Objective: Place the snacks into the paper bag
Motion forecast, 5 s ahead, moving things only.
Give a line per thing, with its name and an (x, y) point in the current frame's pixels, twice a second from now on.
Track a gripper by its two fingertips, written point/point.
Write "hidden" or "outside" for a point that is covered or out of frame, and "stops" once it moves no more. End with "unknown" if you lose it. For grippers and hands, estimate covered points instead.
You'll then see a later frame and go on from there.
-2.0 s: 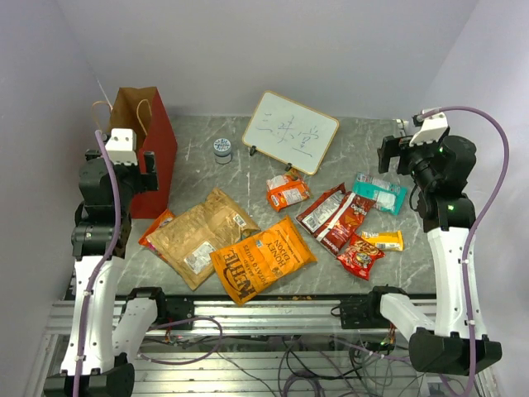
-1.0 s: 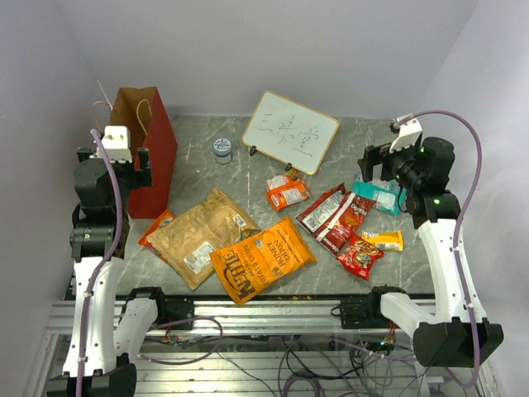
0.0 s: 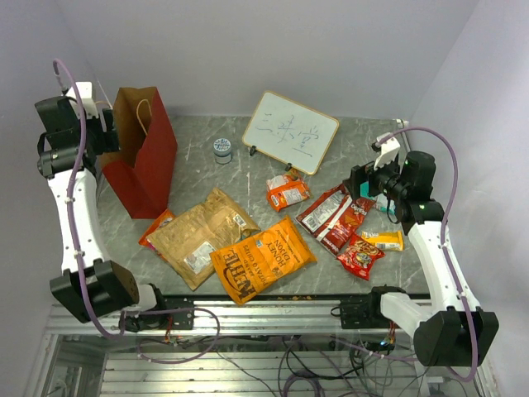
red paper bag: (141, 154) (141, 154) (141, 154) (145, 156) (154, 158) (169, 156) (169, 157) (169, 155) (168, 154) (169, 156) (172, 156)
large tan snack bag: (202, 237) (202, 237) (202, 237) (202, 237) (202, 237) (202, 237) (202, 237) (202, 237) (202, 237) (199, 237) (223, 208)
robot's left gripper: (85, 139)/(114, 138) (96, 137)/(117, 137) (114, 133)/(116, 133) (129, 137)/(129, 137) (142, 138)/(142, 138) (157, 139)/(157, 139) (162, 140)/(162, 140) (165, 137)/(165, 137) (164, 135)/(164, 135) (164, 139)/(164, 139) (169, 141)/(169, 141)
robot's right gripper: (344, 180)/(370, 168) (341, 183)/(367, 170) (340, 183)/(365, 170) (339, 184)/(364, 170) (332, 187)/(355, 172) (295, 206)/(310, 187) (263, 216)/(271, 196) (244, 221)/(253, 205) (238, 229)/(244, 219) (239, 223)/(239, 222) (245, 202)/(245, 202)

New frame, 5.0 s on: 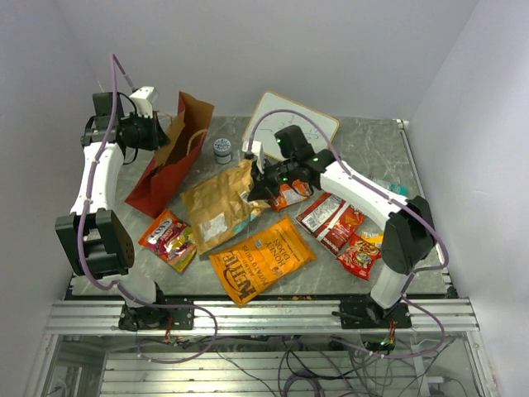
red paper bag: (173, 156) (181, 146) (188, 142) (193, 143) (195, 146) (197, 147) (199, 153) (199, 154) (198, 154) (202, 151) (196, 145)
large tan snack bag: (225, 205) (250, 177) (257, 150) (262, 148) (265, 138) (260, 129) (236, 148) (228, 160) (220, 169) (227, 168) (272, 194)
robot's left gripper: (171, 141)/(171, 141) (182, 132)/(182, 132) (186, 127)/(186, 127) (189, 126)/(189, 126) (193, 132)/(193, 132) (196, 136)/(196, 136) (197, 142)/(197, 142) (202, 145)/(202, 145) (206, 149)/(206, 149) (203, 145)/(203, 145) (192, 133)/(192, 133)
robot's right gripper: (248, 199)/(248, 198) (275, 171)/(276, 171) (278, 149)/(278, 148) (284, 141)/(284, 140) (293, 131)/(293, 130) (283, 118)/(283, 117) (251, 137)/(252, 136) (241, 148)/(241, 147) (233, 157)/(233, 157) (246, 152)/(246, 151) (291, 169)/(291, 168)

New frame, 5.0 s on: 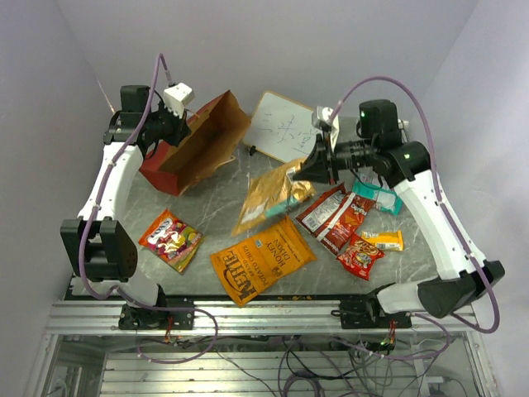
red paper bag: (196, 145) (197, 143) (197, 143) (197, 145) (197, 147) (197, 147) (197, 147) (197, 147) (198, 148) (202, 150) (209, 151)
large tan snack bag: (274, 194) (269, 229) (264, 238) (264, 238) (264, 238) (264, 238) (264, 238) (264, 230) (267, 198) (272, 179) (266, 154)
robot's left gripper: (192, 132)/(192, 132) (193, 129)/(193, 129) (193, 130)/(193, 130) (192, 132)/(192, 132) (192, 135)/(192, 135) (192, 135)/(192, 135) (191, 135)/(191, 135) (192, 136)/(192, 136) (195, 138)/(195, 138) (202, 138)/(202, 138) (216, 141)/(216, 141)
robot's right gripper: (292, 176)/(293, 175) (286, 217)/(286, 216) (308, 241)/(310, 229) (288, 203)/(294, 186) (264, 212)/(268, 196) (264, 222)/(266, 208) (266, 214)/(266, 213) (266, 201)/(266, 200) (272, 180)/(272, 179) (280, 156)/(280, 155) (277, 124)/(278, 122)

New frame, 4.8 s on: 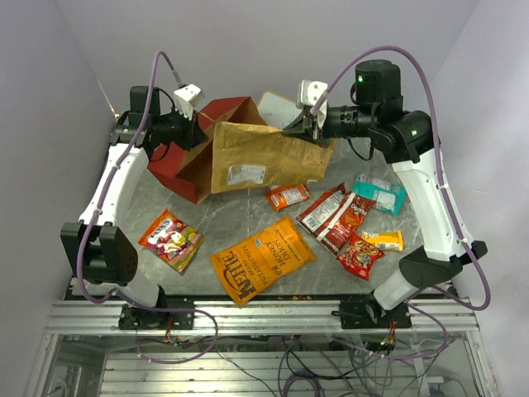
red paper bag: (207, 150) (212, 153) (223, 160) (231, 167) (231, 169) (232, 169) (232, 168) (232, 168) (232, 169) stops
large tan snack bag: (269, 156) (257, 149) (254, 149) (256, 152) (249, 140) (245, 139) (243, 139) (240, 139) (242, 155) (241, 172) (238, 175)
robot's left gripper: (209, 138)/(209, 138) (221, 146)/(221, 146) (218, 149)/(218, 149) (219, 150)/(219, 150) (223, 146)/(223, 146) (224, 146)/(224, 146) (224, 150)/(224, 150) (226, 150)/(226, 150) (225, 147)/(225, 147) (222, 147)/(222, 147) (220, 146)/(220, 146)
robot's right gripper: (282, 133)/(282, 131) (267, 118)/(267, 116) (263, 118)/(264, 117) (269, 118)/(269, 117) (259, 105)/(259, 104) (244, 102)/(243, 100) (237, 96)/(237, 95) (248, 99)/(248, 98) (252, 115)/(252, 114) (238, 163)/(238, 162) (243, 169)/(243, 168)

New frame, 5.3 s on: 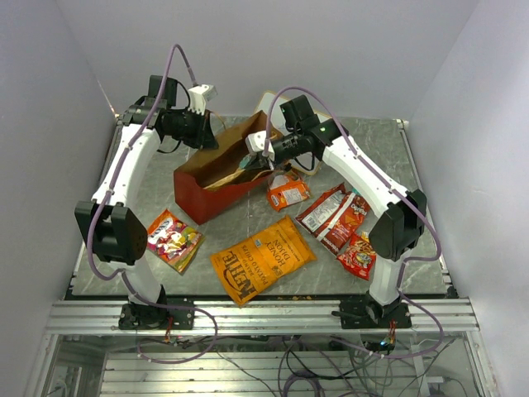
large tan snack bag: (237, 175) (238, 174) (238, 174) (235, 172) (232, 170) (229, 169) (229, 169) (228, 168) (229, 169) (236, 173) (237, 175)
orange Kettle chips bag: (262, 260) (262, 260) (262, 260) (262, 260) (262, 260) (262, 260) (262, 259) (261, 256) (267, 245) (278, 224) (277, 194)
robot's right gripper: (245, 171)/(244, 170) (247, 163)/(245, 152) (262, 134)/(266, 117) (299, 193)/(303, 176) (283, 255)/(281, 239) (283, 287)/(278, 270) (280, 274)/(277, 263) (279, 270)/(278, 269) (267, 241)/(266, 240) (273, 205)/(273, 204) (287, 168)/(287, 166)

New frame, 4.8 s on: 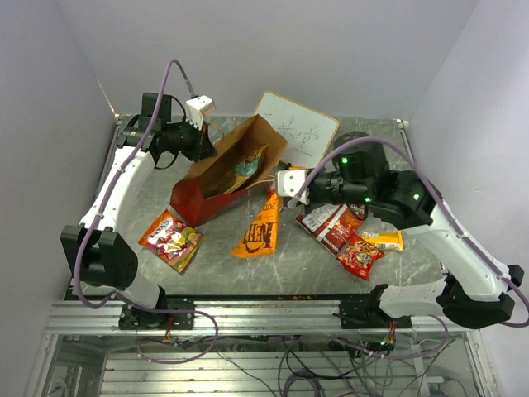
orange Kettle chips bag: (275, 209) (278, 170) (251, 155) (245, 151) (237, 162) (231, 167) (226, 172) (221, 176) (224, 174) (230, 169) (228, 168)
robot's right gripper: (280, 187)/(280, 185) (276, 144)/(276, 143) (256, 122)/(257, 121) (253, 123)/(254, 122) (241, 137)/(242, 136) (230, 149)/(230, 148) (223, 155)/(223, 154) (217, 152)/(217, 151) (222, 158)/(222, 157) (229, 155)/(229, 154) (218, 149)/(218, 148)

